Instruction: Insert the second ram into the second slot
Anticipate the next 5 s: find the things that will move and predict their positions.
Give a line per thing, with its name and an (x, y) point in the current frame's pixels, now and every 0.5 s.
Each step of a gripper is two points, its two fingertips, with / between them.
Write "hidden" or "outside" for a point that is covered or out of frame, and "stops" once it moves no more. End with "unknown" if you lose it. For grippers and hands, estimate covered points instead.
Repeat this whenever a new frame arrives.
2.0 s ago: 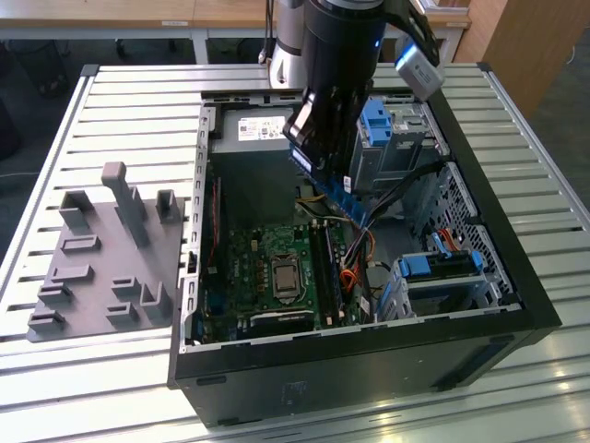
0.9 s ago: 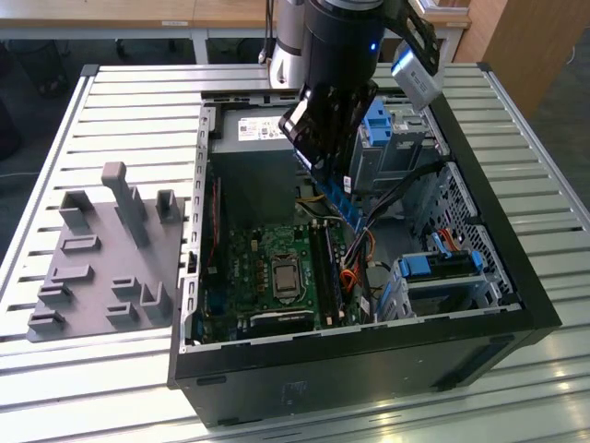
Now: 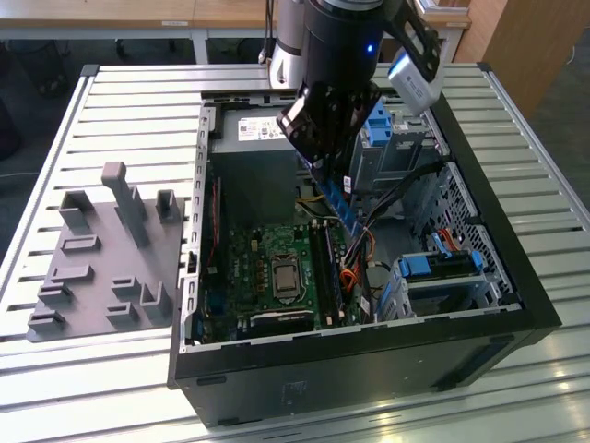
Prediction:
blue RAM stick: (327, 187) (327, 189) (327, 190) (327, 191) (327, 191) (326, 193) (326, 194) (325, 196) (325, 199) (324, 203) (324, 207)
gripper: (320, 204)/(317, 205) (320, 204)/(317, 205) (320, 204)/(317, 205) (321, 204)/(318, 205) (321, 205)/(318, 205) (321, 206)/(318, 206) (321, 207)/(318, 206) (321, 207)/(318, 207) (321, 210)/(317, 210) (319, 214)/(316, 214) (318, 217)/(315, 217)

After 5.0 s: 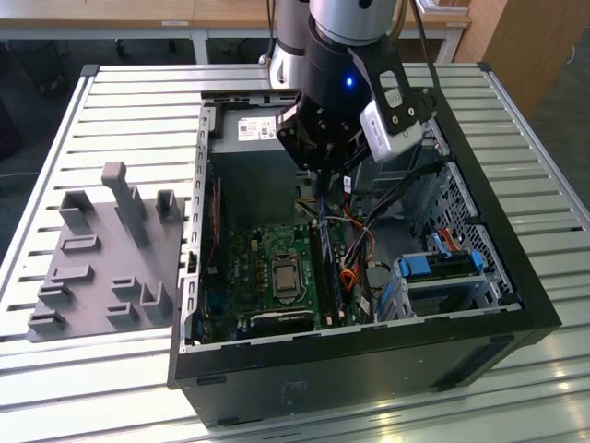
blue RAM stick: (324, 207) (324, 210) (324, 214) (324, 216) (324, 217) (324, 219) (324, 221) (324, 222) (324, 224) stops
gripper: (318, 217)/(315, 217) (320, 221)/(317, 221) (319, 224)/(316, 224) (319, 226)/(316, 226) (320, 228)/(317, 228) (320, 230)/(317, 230) (320, 231)/(317, 230) (320, 231)/(317, 231) (320, 232)/(317, 232) stops

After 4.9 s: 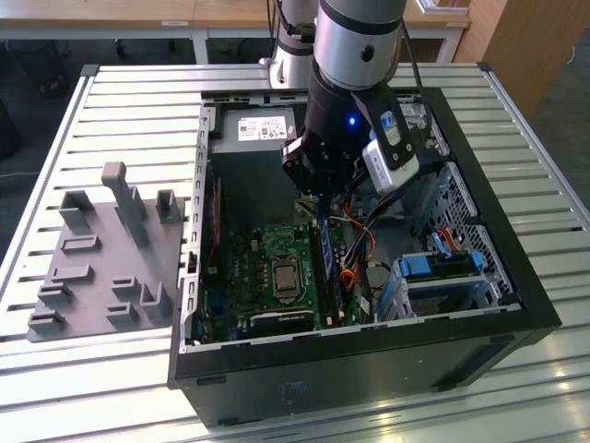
blue RAM stick: (324, 227) (324, 230) (324, 234) (324, 237) (324, 241) (324, 245) (323, 249) stops
gripper: (320, 236)/(317, 236) (319, 240)/(316, 240) (319, 243)/(316, 243) (319, 245)/(316, 245) (318, 249)/(315, 249) (318, 254)/(315, 254) (318, 259)/(316, 260) stops

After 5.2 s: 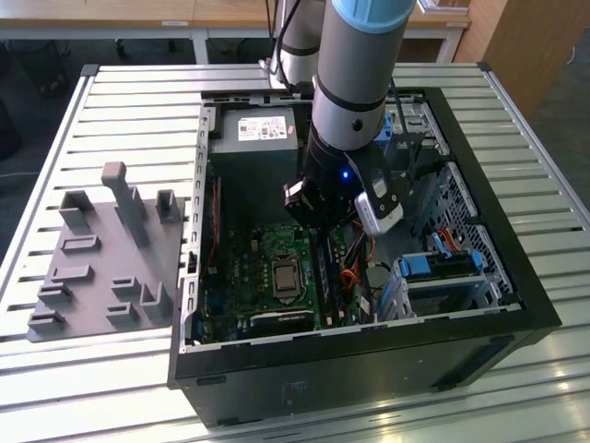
blue RAM stick: (323, 254) (323, 255) (323, 257) (323, 258) (323, 260) (324, 261) (324, 263) stops
gripper: (317, 264)/(315, 264) (316, 266)/(314, 266) (317, 268)/(314, 268) (318, 269)/(315, 269) (319, 270)/(317, 270) (319, 272)/(317, 272) (320, 274)/(318, 274) stops

